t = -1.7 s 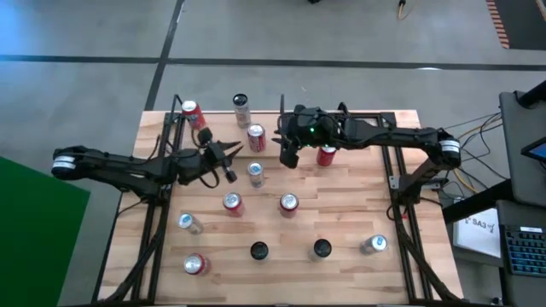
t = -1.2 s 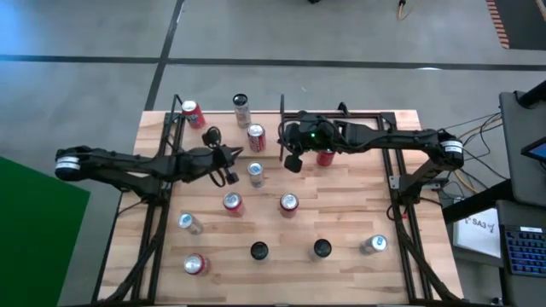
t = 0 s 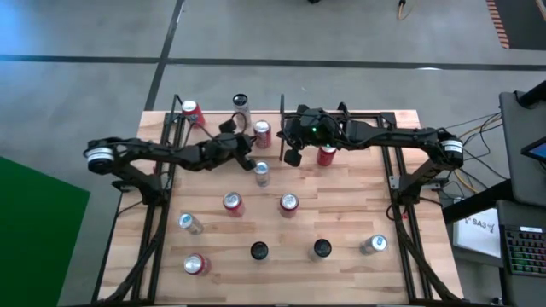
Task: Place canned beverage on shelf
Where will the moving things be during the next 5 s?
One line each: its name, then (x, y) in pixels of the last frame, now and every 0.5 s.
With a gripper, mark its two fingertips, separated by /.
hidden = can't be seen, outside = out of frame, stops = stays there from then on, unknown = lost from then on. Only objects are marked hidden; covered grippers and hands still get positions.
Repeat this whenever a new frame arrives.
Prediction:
robot's left gripper: (256, 137)/(256, 137) (251, 133)/(251, 133) (241, 128)/(241, 128) (237, 125)/(237, 125) (236, 124)/(236, 124) (236, 125)/(236, 125) (236, 126)/(236, 126) (250, 143)/(250, 143) (260, 139)/(260, 139) (260, 137)/(260, 137) (258, 132)/(258, 132)
robot's right gripper: (277, 135)/(277, 135) (276, 133)/(276, 133) (274, 124)/(274, 124) (265, 123)/(265, 123) (262, 126)/(263, 126) (265, 127)/(265, 126) (258, 136)/(258, 135) (266, 131)/(266, 131) (270, 127)/(270, 127) stops

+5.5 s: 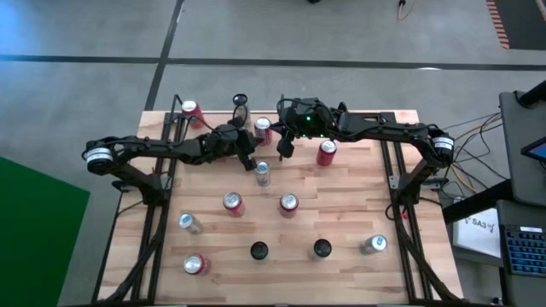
robot's left gripper: (263, 140)/(263, 140) (261, 134)/(261, 134) (259, 130)/(259, 130) (262, 132)/(262, 132) (262, 127)/(262, 127) (243, 120)/(243, 120) (227, 118)/(227, 119) (227, 119)/(227, 119) (239, 129)/(239, 129) (254, 129)/(254, 129) (258, 131)/(258, 131)
robot's right gripper: (270, 128)/(270, 128) (270, 128)/(270, 128) (270, 128)/(270, 128) (271, 129)/(271, 128) (272, 124)/(272, 124) (264, 117)/(264, 117) (262, 119)/(262, 119) (266, 120)/(266, 119) (268, 114)/(268, 114) (279, 108)/(279, 108) (279, 109)/(279, 109)

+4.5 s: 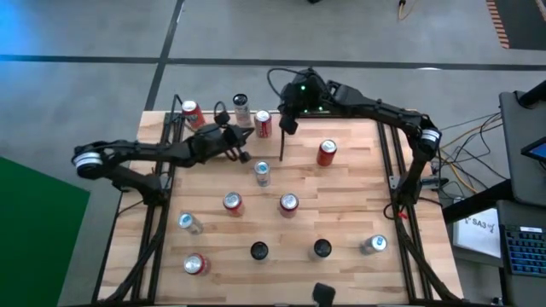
robot's left gripper: (254, 129)/(254, 129) (258, 131)/(258, 131) (259, 127)/(259, 127) (263, 126)/(263, 126) (263, 122)/(263, 122) (251, 115)/(251, 115) (235, 114)/(235, 114) (243, 123)/(243, 123) (259, 124)/(259, 124) (263, 123)/(263, 123) (268, 124)/(268, 124)
robot's right gripper: (279, 108)/(279, 108) (279, 109)/(279, 109) (278, 107)/(278, 107) (278, 107)/(278, 107) (278, 107)/(278, 107) (272, 105)/(272, 104) (265, 114)/(265, 114) (266, 110)/(266, 110) stops

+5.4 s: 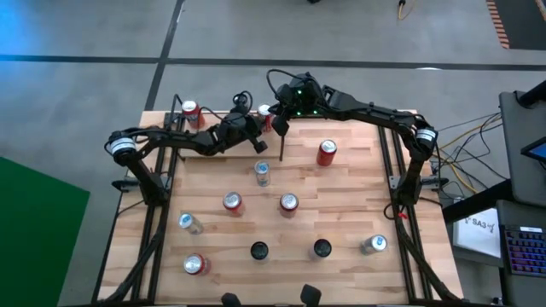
robot's left gripper: (266, 121)/(266, 121) (266, 119)/(266, 119) (251, 110)/(251, 110) (235, 107)/(235, 107) (238, 109)/(238, 109) (254, 119)/(254, 119) (267, 122)/(267, 122) (271, 122)/(271, 122) (269, 117)/(269, 117) (271, 117)/(271, 117) (260, 110)/(260, 110)
robot's right gripper: (269, 110)/(269, 110) (269, 110)/(269, 110) (267, 108)/(267, 108) (263, 110)/(263, 110) (270, 110)/(270, 110) (273, 101)/(273, 101) (276, 102)/(276, 102) (276, 103)/(276, 102) stops

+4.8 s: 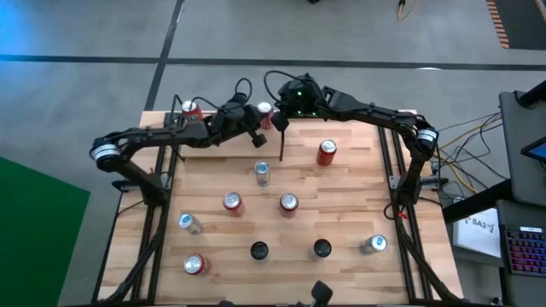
robot's left gripper: (265, 114)/(265, 114) (250, 106)/(250, 106) (251, 114)/(251, 114) (259, 117)/(259, 117) (263, 117)/(263, 117) (267, 117)/(267, 117) (265, 118)/(265, 118) (268, 115)/(268, 115) (265, 117)/(265, 117) (268, 113)/(268, 113) (264, 116)/(264, 116)

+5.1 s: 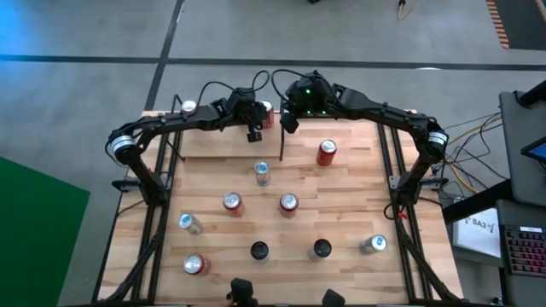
robot's left gripper: (265, 116)/(265, 116) (267, 112)/(267, 112) (263, 107)/(263, 107) (264, 104)/(264, 104) (256, 125)/(256, 125) (244, 145)/(244, 145) (240, 150)/(240, 150) stops
robot's right gripper: (283, 106)/(283, 106) (283, 106)/(283, 106) (283, 106)/(283, 106) (283, 109)/(283, 108) (278, 133)/(278, 133) (271, 172)/(271, 172) (264, 174)/(264, 174) (270, 166)/(270, 165) (269, 168)/(271, 158) (267, 175)/(272, 155) (261, 177)/(267, 157)

